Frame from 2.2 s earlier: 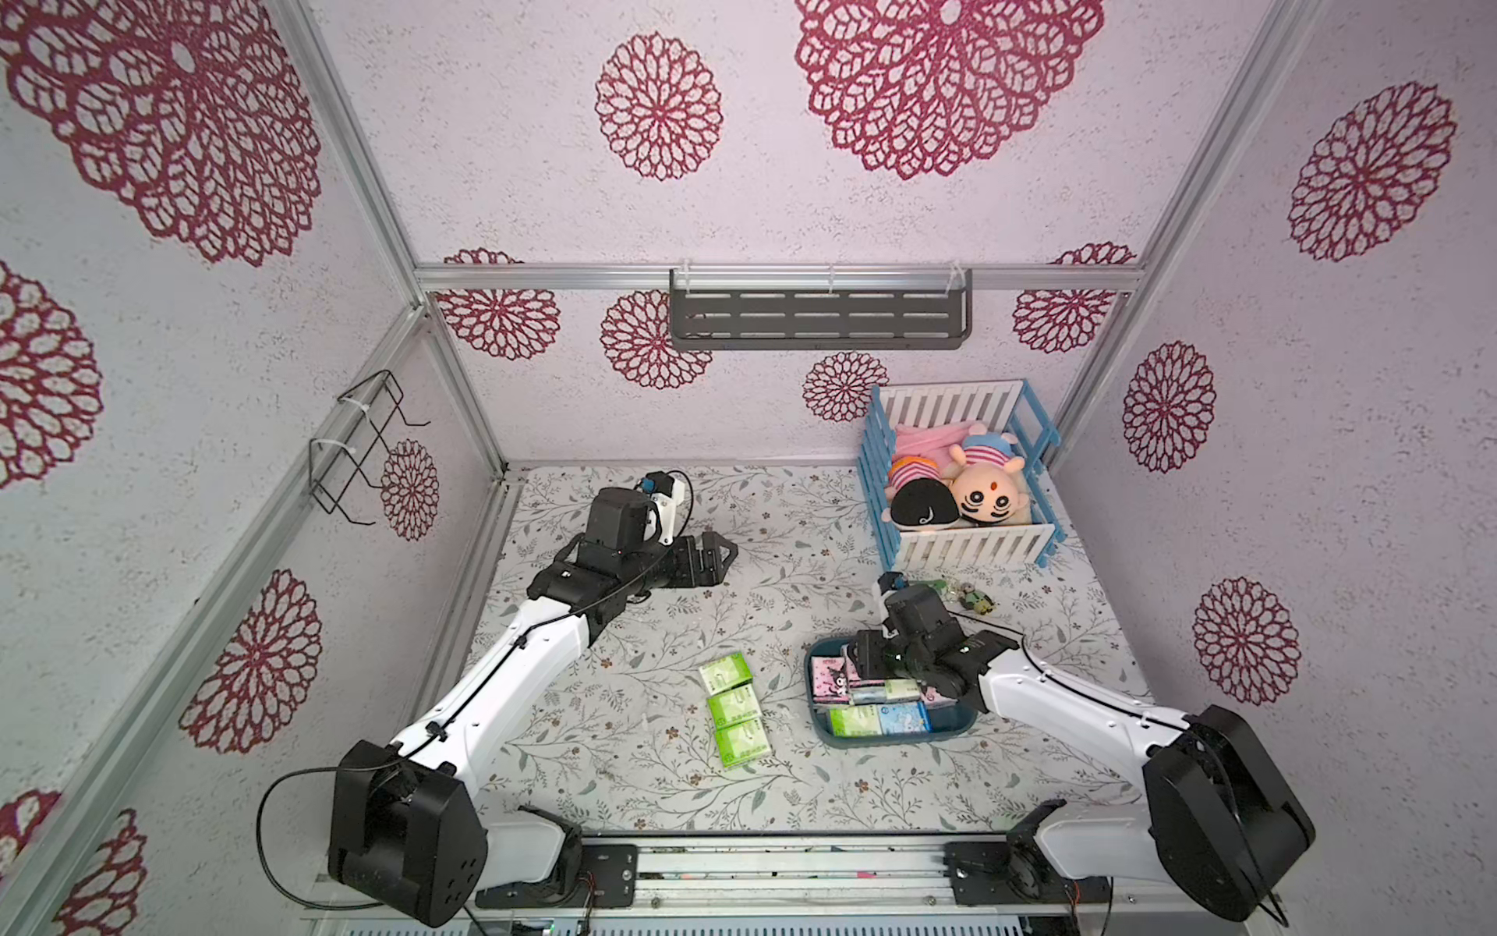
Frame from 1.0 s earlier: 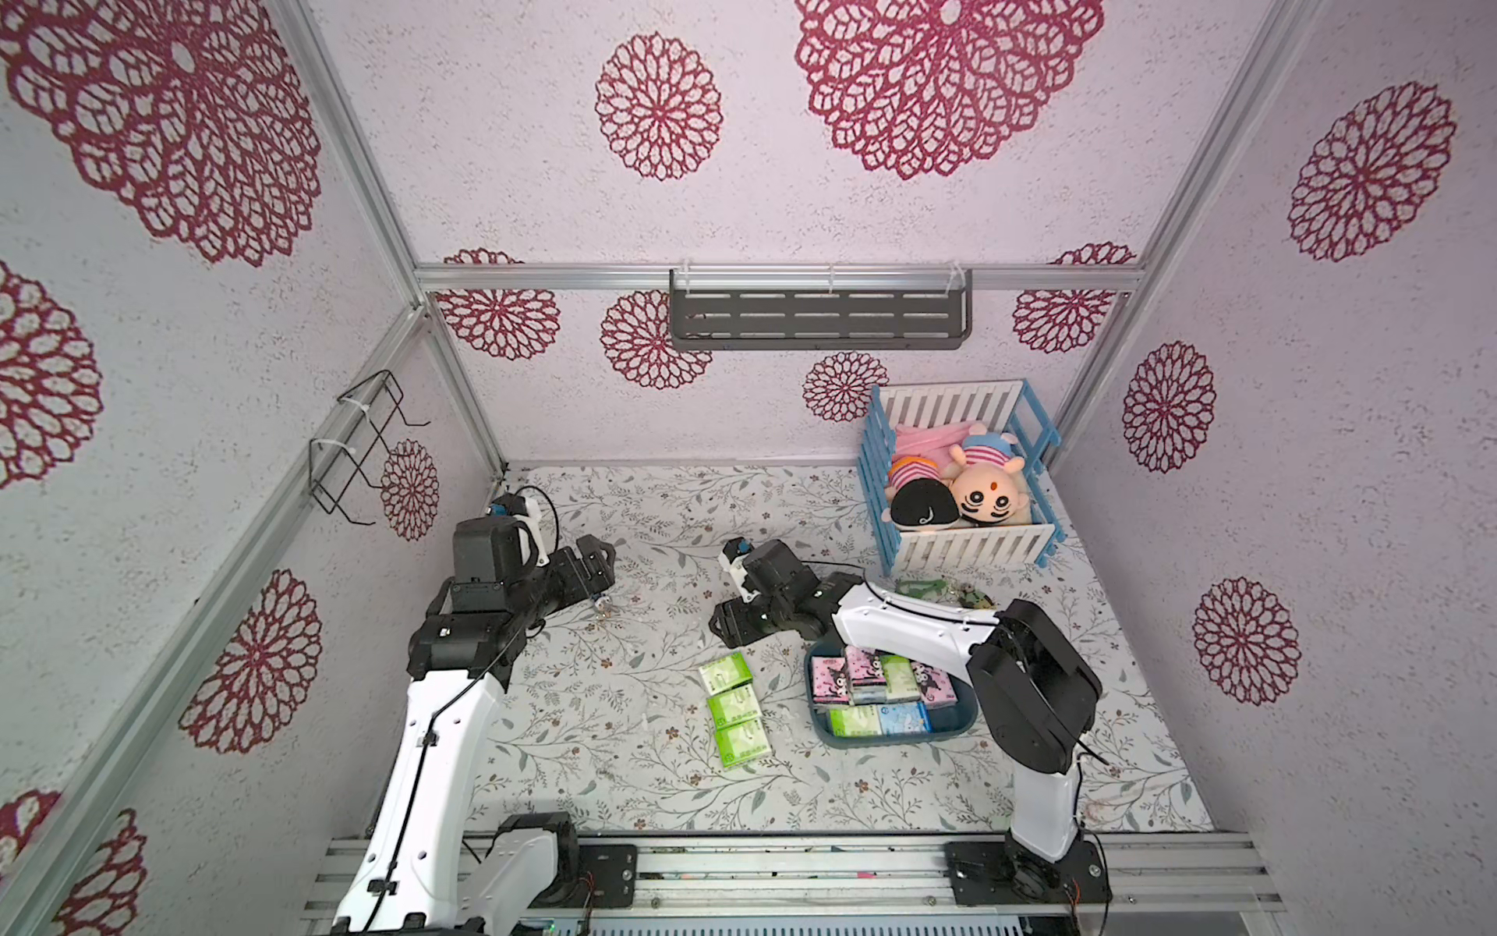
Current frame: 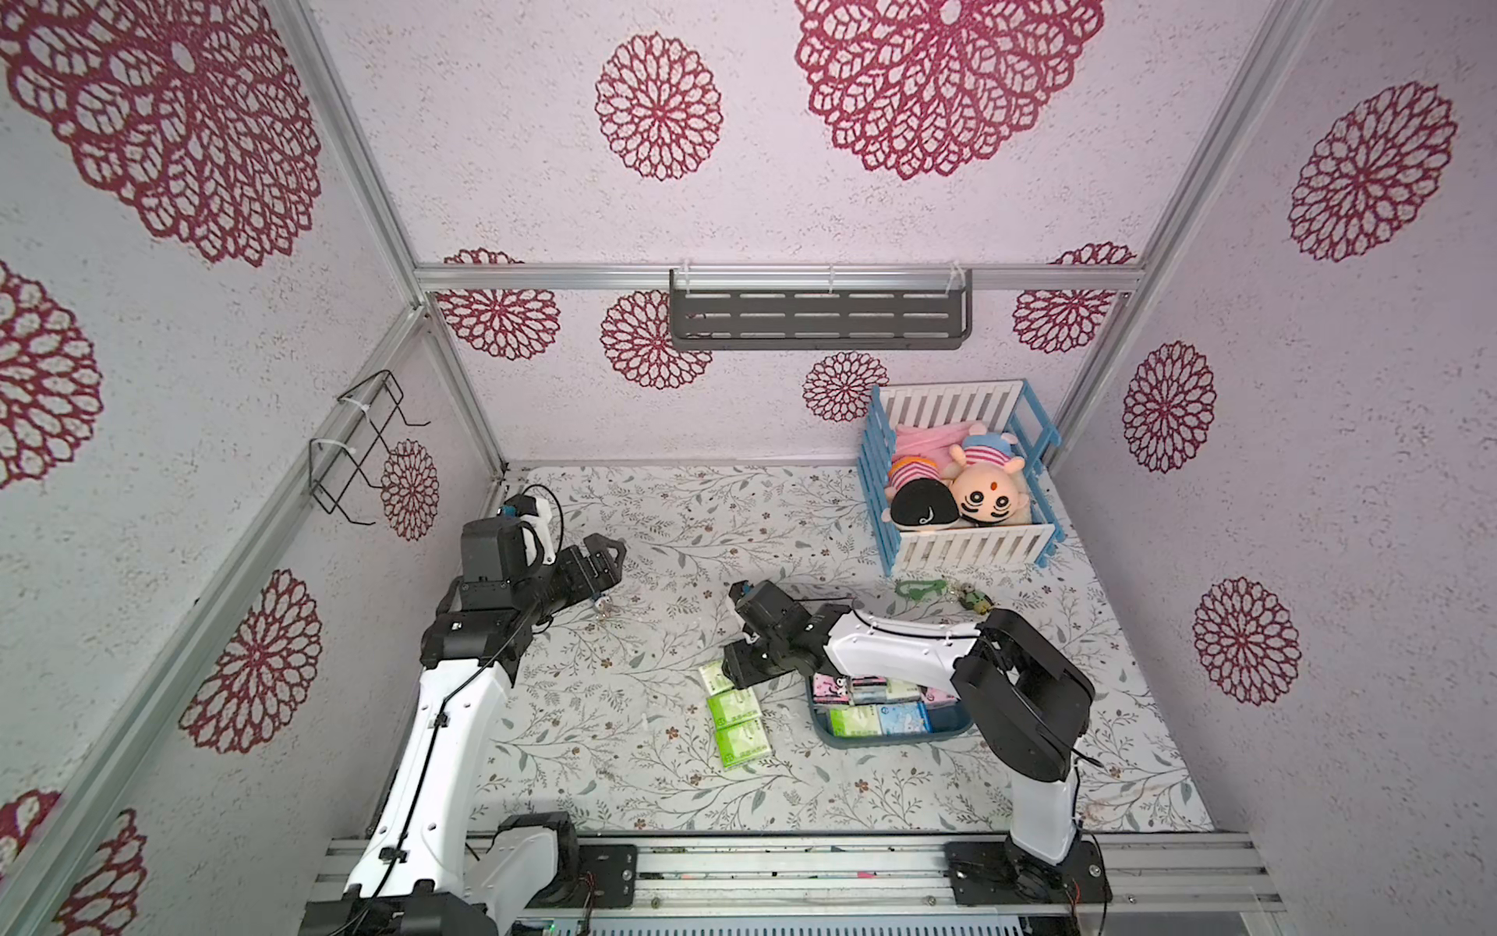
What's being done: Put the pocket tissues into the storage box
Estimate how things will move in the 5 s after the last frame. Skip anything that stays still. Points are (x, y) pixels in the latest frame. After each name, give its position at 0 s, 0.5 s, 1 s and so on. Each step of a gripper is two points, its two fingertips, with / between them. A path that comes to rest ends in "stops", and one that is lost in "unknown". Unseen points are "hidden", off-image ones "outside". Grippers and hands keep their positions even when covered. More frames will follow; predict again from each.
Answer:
green tissue pack: (723, 674) (713, 665) (742, 633) (821, 608) (903, 647) (913, 656) (905, 657) (898, 658) (897, 658) (894, 658) hidden
robot's left gripper: (574, 572)/(624, 548) (572, 570)/(624, 549) (589, 563)/(641, 548) (660, 547)/(709, 545) (662, 547)/(710, 543) (657, 547)/(706, 542) (652, 548)/(702, 544) stops
robot's right gripper: (723, 671)/(750, 662) (726, 662)/(727, 662) (734, 625)/(736, 624) (871, 613)/(873, 613) (941, 657)/(943, 658) (926, 662)/(927, 663) (905, 654)/(921, 668) (922, 667)/(927, 671) (921, 679)/(922, 680) (901, 682)/(902, 683) (898, 673)/(901, 675)

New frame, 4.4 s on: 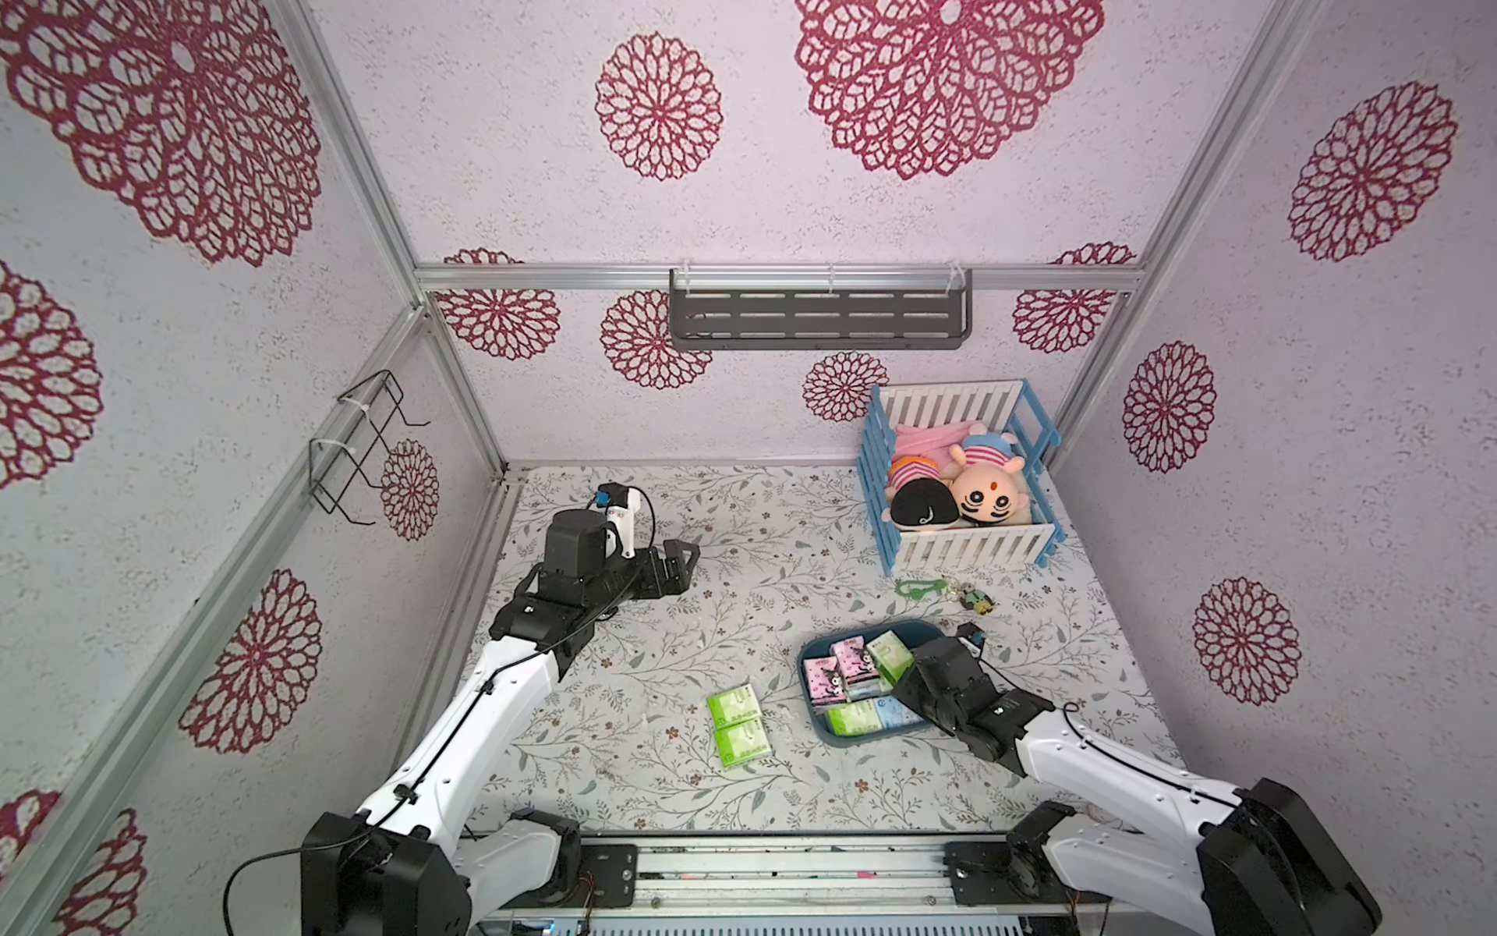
green tissue pack: (734, 704) (734, 704) (734, 704) hidden hidden (721, 709) (723, 683) (732, 660) (841, 626) (912, 626) (935, 638)
robot's left gripper: (645, 555)/(696, 550) (646, 548)/(698, 544) (552, 566)/(603, 541) (556, 586)/(606, 559) (556, 584)/(606, 557) (564, 587)/(614, 561) (584, 575)/(634, 553) (590, 568)/(640, 547) (628, 556)/(679, 544) (694, 551)/(742, 547) (681, 545)/(732, 541)
robot's right gripper: (905, 682)/(906, 683) (901, 672)/(902, 673) (744, 661)/(771, 655) (712, 706)/(752, 691) (716, 712)/(758, 696) (717, 707)/(743, 698) (733, 665)/(734, 664) (747, 642)/(748, 641) (821, 601)/(822, 601) (949, 634)/(951, 635) (958, 628)/(959, 629)

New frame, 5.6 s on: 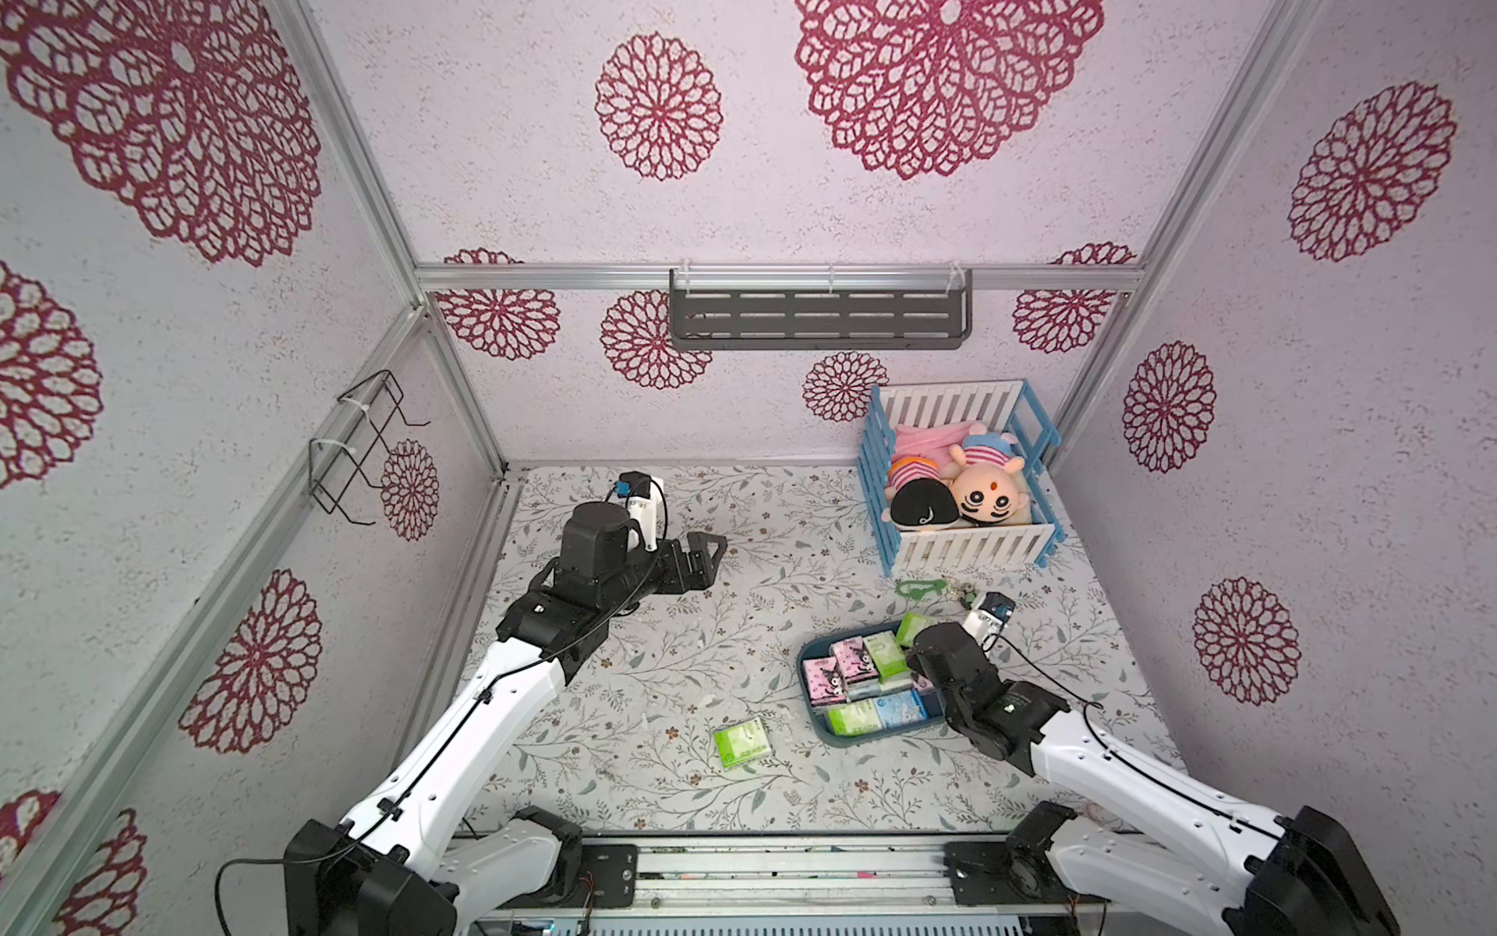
robot's right gripper: (933, 631)/(943, 637) (941, 649)/(945, 651) (911, 629)/(941, 639) (904, 626)/(935, 625) (905, 646)/(935, 644) (909, 644)/(926, 642) (926, 636)/(927, 636) (948, 621)/(949, 621) (927, 639)/(928, 639) (929, 632)/(948, 636) (923, 673)/(925, 673)

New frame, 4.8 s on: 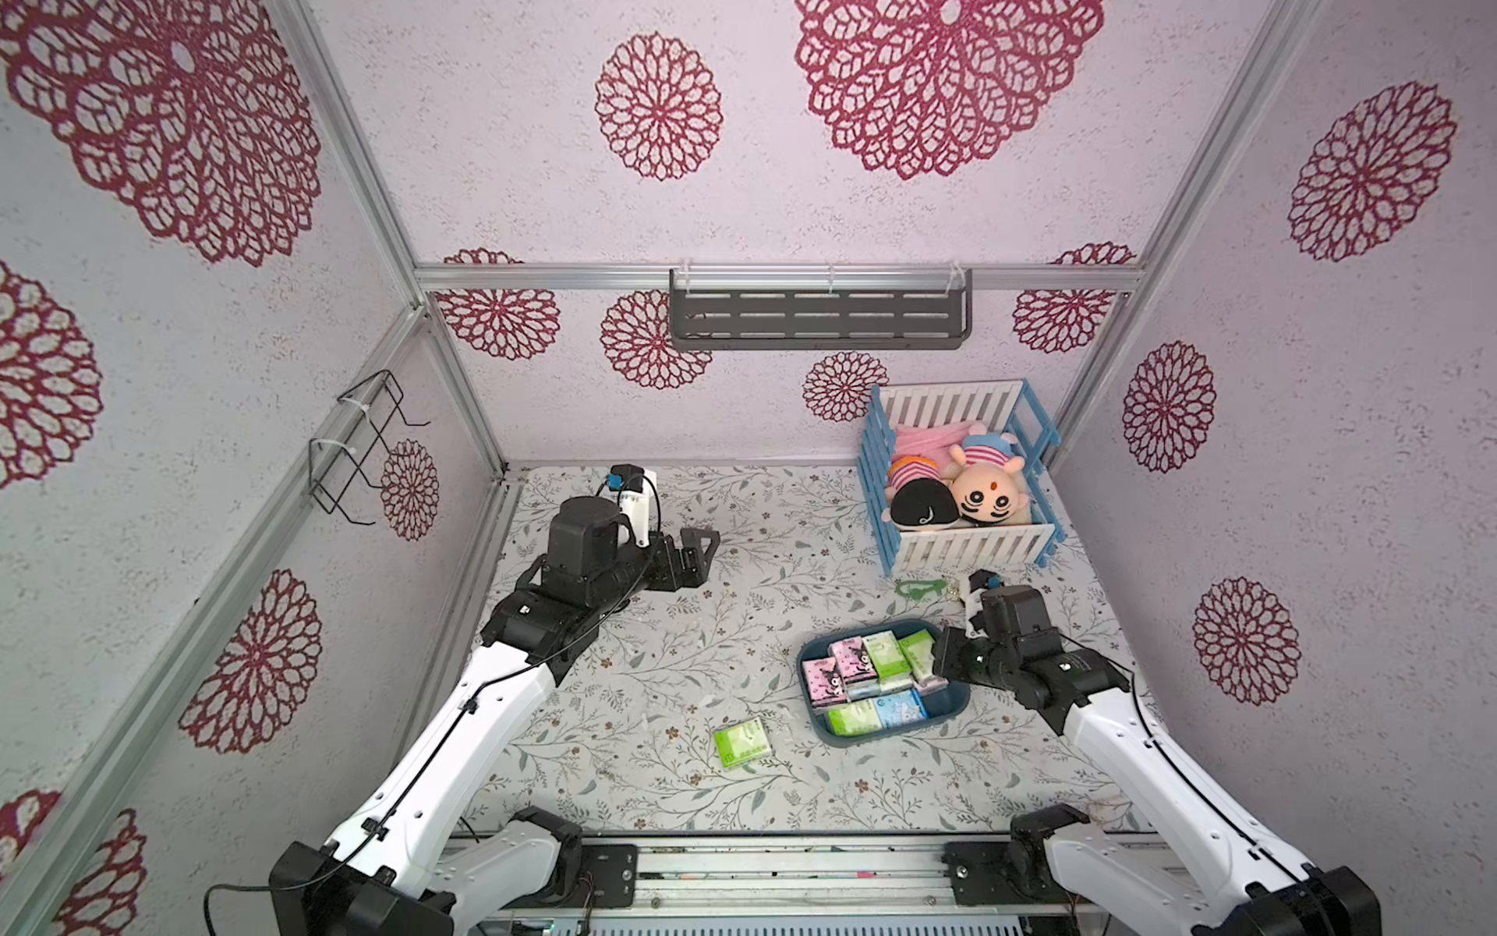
green tissue pack: (741, 742) (741, 742) (741, 742) (741, 742) (740, 742) (737, 744) (724, 742) (820, 685) (881, 659) (879, 681) (879, 690)
robot's left gripper: (661, 537)/(716, 536) (645, 536)/(702, 534) (638, 536)/(695, 533) (589, 538)/(644, 523) (523, 589)/(575, 560) (526, 589)/(578, 560) (555, 583)/(611, 564) (632, 542)/(686, 537) (654, 532)/(707, 530) stops
robot's right gripper: (932, 650)/(934, 650) (929, 683)/(931, 684) (924, 664)/(930, 665) (863, 657)/(891, 657) (739, 731)/(770, 715) (737, 736)/(766, 726) (739, 725)/(742, 724) (843, 619)/(845, 619) (897, 656)/(898, 656) (894, 668)/(896, 668) (892, 676)/(896, 675)

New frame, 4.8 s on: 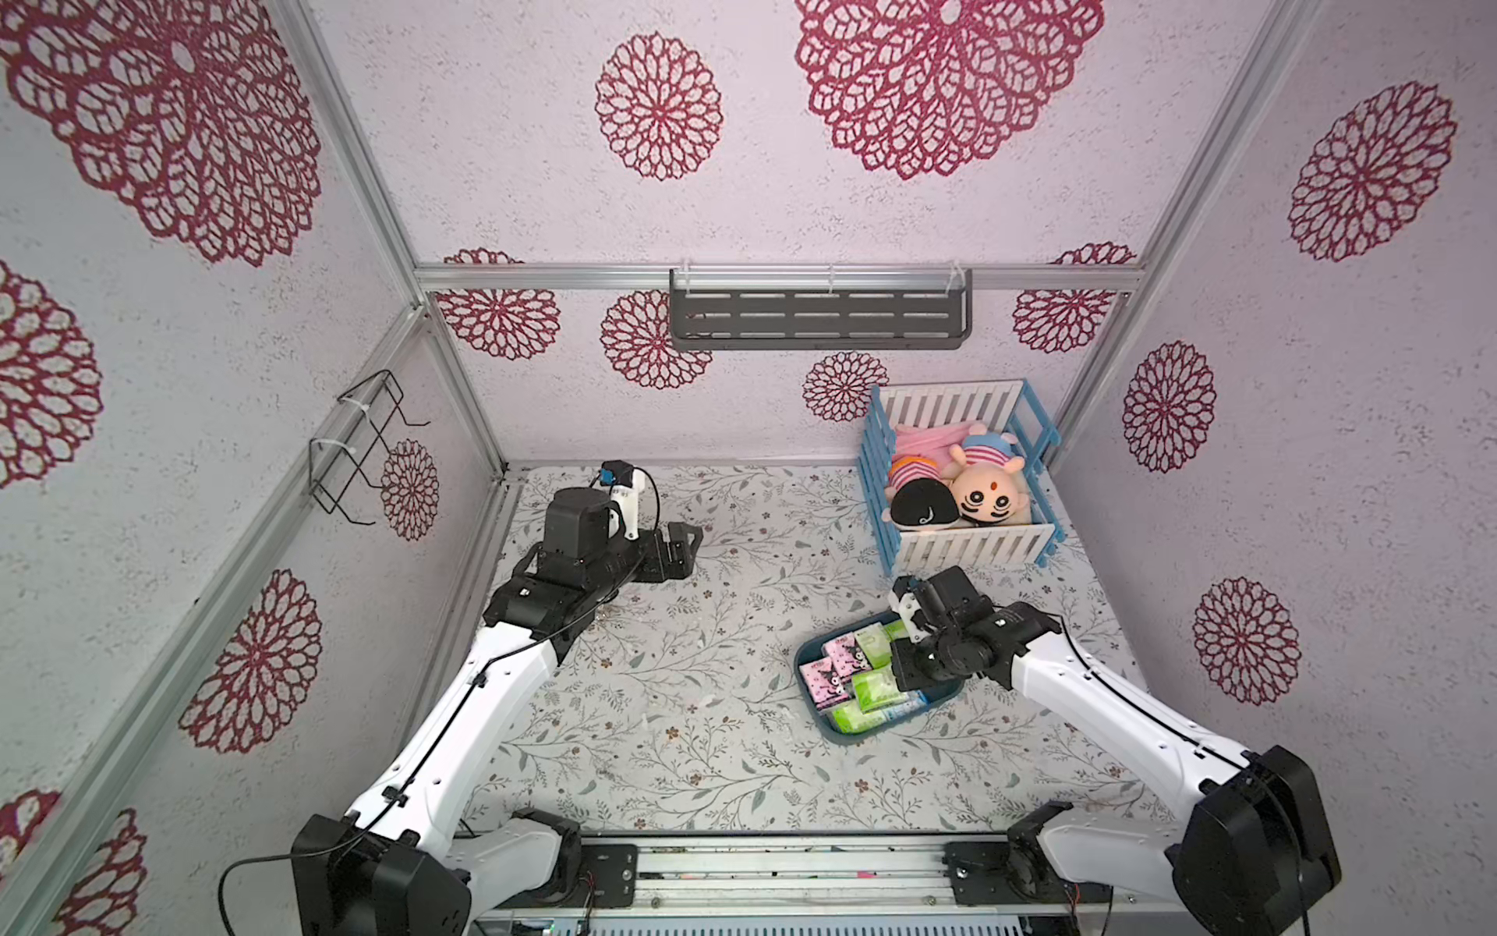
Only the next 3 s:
robot's left gripper: (645, 535)/(700, 533) (636, 534)/(692, 531) (517, 551)/(576, 529) (504, 585)/(562, 566) stops
robot's right gripper: (895, 671)/(896, 671) (874, 672)/(907, 667) (883, 560)/(944, 559) (944, 578)/(1006, 584) (950, 591)/(1011, 596) (953, 576)/(1015, 582) (954, 577)/(1015, 584)

